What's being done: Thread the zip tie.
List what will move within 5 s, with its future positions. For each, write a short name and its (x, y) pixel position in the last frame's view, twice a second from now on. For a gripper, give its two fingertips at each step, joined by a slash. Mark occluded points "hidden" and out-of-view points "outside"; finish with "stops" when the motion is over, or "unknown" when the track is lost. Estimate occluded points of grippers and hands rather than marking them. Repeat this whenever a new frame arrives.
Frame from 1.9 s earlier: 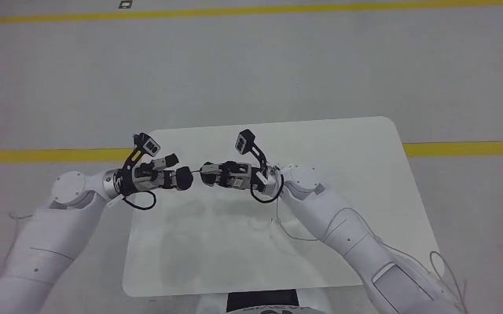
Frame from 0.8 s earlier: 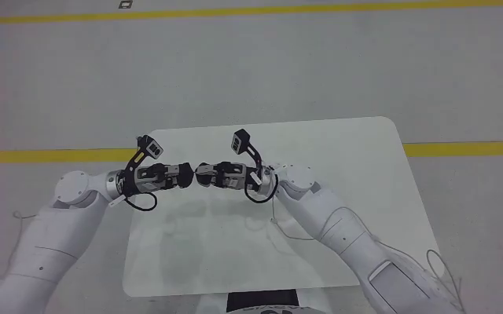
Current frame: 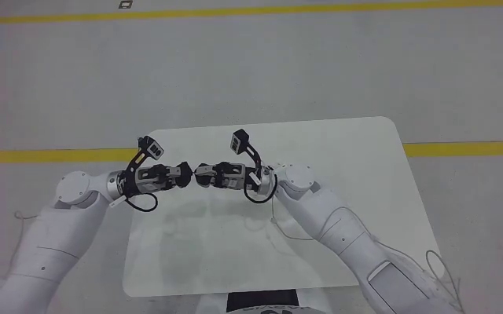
black zip tie: (182, 173) (179, 173) (166, 165) (148, 153) stops
left gripper: (189, 170)/(191, 173) (188, 170)/(190, 172) (175, 162)/(177, 164) (155, 149)/(156, 152) stops
right gripper: (194, 170)/(196, 174) (207, 154)/(208, 173) (214, 148)/(215, 173) (209, 154)/(217, 170) (204, 172)/(222, 171) (220, 184)/(239, 164) (239, 192)/(255, 162) (247, 194)/(261, 167) (251, 192)/(263, 169) (252, 189)/(263, 171) (255, 186)/(264, 172)

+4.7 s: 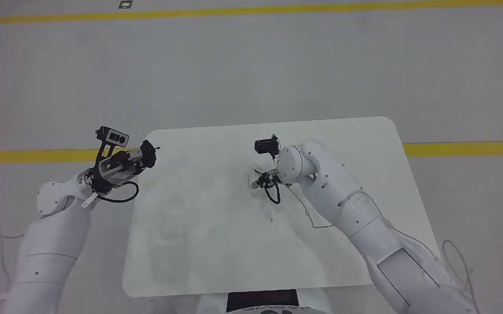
right gripper: (252, 187)/(264, 171) (256, 186)/(265, 173) (260, 184)/(265, 174) (262, 183)/(266, 177) (263, 181)/(265, 179) (259, 181)/(261, 178) (255, 180)/(258, 178) (252, 180)/(254, 177) stops

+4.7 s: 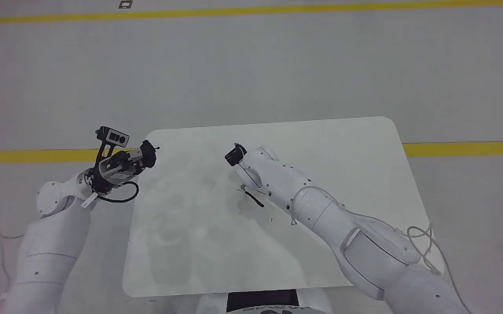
black zip tie: (146, 152) (146, 152) (146, 152) (154, 157) (166, 166) (171, 168) (176, 168) (181, 168) (186, 169) (190, 169) (190, 173)
black zip tie: hidden hidden hidden hidden (256, 155) (251, 160) (249, 162) (241, 170) (232, 178) (225, 185) (227, 183)
left gripper: (153, 148)/(155, 151) (153, 148)/(155, 151) (153, 148)/(155, 151) (162, 154)/(163, 156) (176, 163)/(177, 165) (183, 166)/(183, 168) (188, 167)/(188, 169) (193, 167)/(194, 169) (198, 168)/(199, 169) (203, 169)/(203, 170) (203, 172)/(203, 174)
right gripper: (250, 179)/(252, 177) (249, 177)/(251, 175) (255, 174)/(257, 172) (256, 167)/(259, 166) (256, 159)/(259, 157) (251, 162)/(253, 160) (249, 164)/(251, 162) (242, 171)/(244, 169) (233, 180)/(235, 178) (226, 186)/(228, 184) (227, 185)/(229, 182)

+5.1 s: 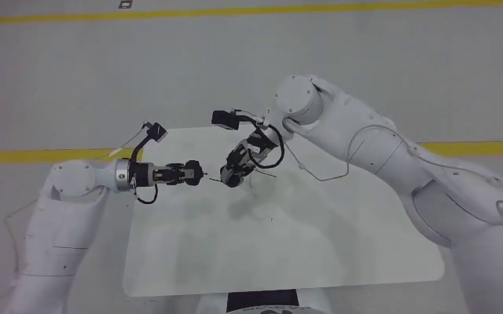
black zip tie: (228, 183) (228, 184) (226, 184) (223, 184) (220, 183) stops
right gripper: (227, 184)/(229, 182) (227, 186)/(229, 184) (225, 186)/(226, 184) (222, 186)/(224, 184) (219, 184)/(221, 182) stops

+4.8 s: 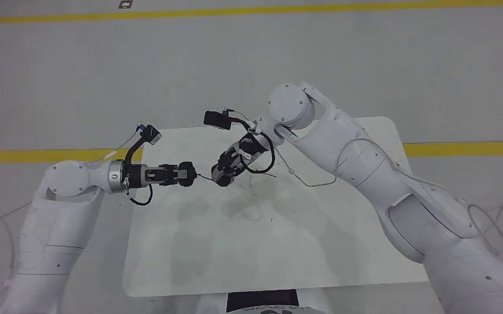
black zip tie: (183, 174) (185, 174) (186, 174) (188, 174) (189, 174) (190, 176) (189, 175) (190, 175) (185, 165) (179, 151) (175, 140)
black zip tie: (217, 181) (217, 181) (218, 179) (219, 177) (215, 177) (211, 178) (208, 177) (207, 176) (201, 163) (194, 145) (189, 128)
left gripper: (196, 173)/(196, 175) (197, 173)/(198, 174) (198, 173)/(199, 175) (200, 174)/(201, 176) (201, 174)/(202, 176) (203, 175)/(203, 177) (202, 174)/(202, 176) (202, 174)/(203, 176) (197, 162)/(198, 164) (190, 147)/(191, 149) (185, 135)/(187, 137)
right gripper: (217, 183)/(219, 181) (217, 182)/(219, 180) (219, 180)/(220, 178) (219, 179)/(221, 177) (215, 180)/(217, 177) (212, 179)/(215, 178) (207, 174)/(221, 176) (203, 162)/(231, 165) (202, 136)/(229, 135) (209, 122)/(232, 111) (220, 120)/(245, 96)

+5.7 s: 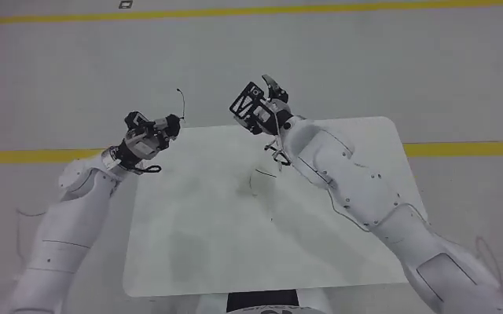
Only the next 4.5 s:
black zip tie: (169, 124) (170, 117) (175, 117) (184, 120) (189, 123) stops
black zip tie: (183, 105) (179, 95) (183, 95) (193, 98) (199, 103) stops
left gripper: (178, 118)/(180, 120) (179, 111)/(181, 112) (184, 110)/(186, 112) (193, 114)/(195, 116) (199, 119)/(200, 120) stops
right gripper: (234, 118)/(263, 75) (213, 124)/(249, 83) (208, 130)/(242, 90) (204, 137)/(238, 98) (204, 137)/(238, 99) (204, 131)/(233, 102) (205, 125)/(221, 108) (204, 125)/(216, 111) (203, 124)/(212, 114) (202, 124)/(210, 115)

